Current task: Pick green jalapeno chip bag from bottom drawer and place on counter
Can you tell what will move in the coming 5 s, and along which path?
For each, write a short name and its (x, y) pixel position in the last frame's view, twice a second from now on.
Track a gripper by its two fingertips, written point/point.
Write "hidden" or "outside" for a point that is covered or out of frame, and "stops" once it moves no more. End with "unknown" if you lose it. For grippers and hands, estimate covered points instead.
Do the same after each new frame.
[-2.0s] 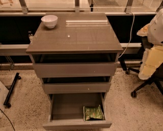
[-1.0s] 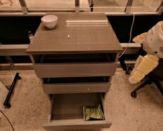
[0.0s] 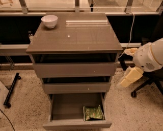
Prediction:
robot gripper with yellow fingers: (118, 86)/(125, 51) (106, 90)/(116, 60) (99, 93)/(111, 67) (95, 96)/(108, 73) (90, 99)/(105, 78) (89, 100)/(103, 81) (87, 102)/(101, 84) (86, 104)/(99, 88) (86, 106)/(99, 90) (87, 107)/(100, 91) (88, 108)/(100, 93)

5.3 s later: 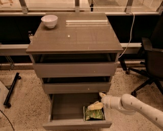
robot gripper with yellow fingers: (88, 108)/(99, 93) (83, 108)/(95, 93) (79, 109)/(92, 94) (79, 109)/(92, 96) (78, 110)/(93, 98) (79, 110)/(93, 99) (79, 110)/(94, 101) (80, 111)/(95, 103) (81, 113)/(95, 106) (82, 114)/(95, 108) (84, 114)/(93, 109)

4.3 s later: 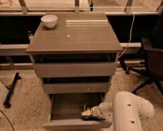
green jalapeno chip bag: (93, 113) (93, 113) (93, 114) (92, 112) (89, 108) (85, 104) (81, 104) (80, 102) (82, 92) (84, 82) (85, 72)
robot gripper with yellow fingers: (82, 114)/(95, 107) (83, 114)/(93, 109) (85, 114)/(91, 110) (85, 112)/(89, 110) (84, 108)/(87, 106) (80, 105)/(84, 102) (77, 105)/(81, 100) (76, 104)/(79, 97) (78, 96)/(81, 87) (80, 86)/(83, 77) (81, 77)/(84, 68)

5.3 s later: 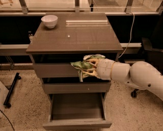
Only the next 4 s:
green jalapeno chip bag: (87, 66) (85, 61) (81, 49) (77, 39) (74, 33) (74, 30) (75, 28) (75, 30) (74, 35)
robot gripper with yellow fingers: (82, 71)/(85, 62) (81, 66)/(83, 56) (76, 56)/(79, 44) (72, 45)/(76, 34) (71, 37)/(74, 27) (71, 34)/(74, 24) (73, 32)/(76, 22) (72, 33)/(75, 22) (70, 36)/(73, 19)

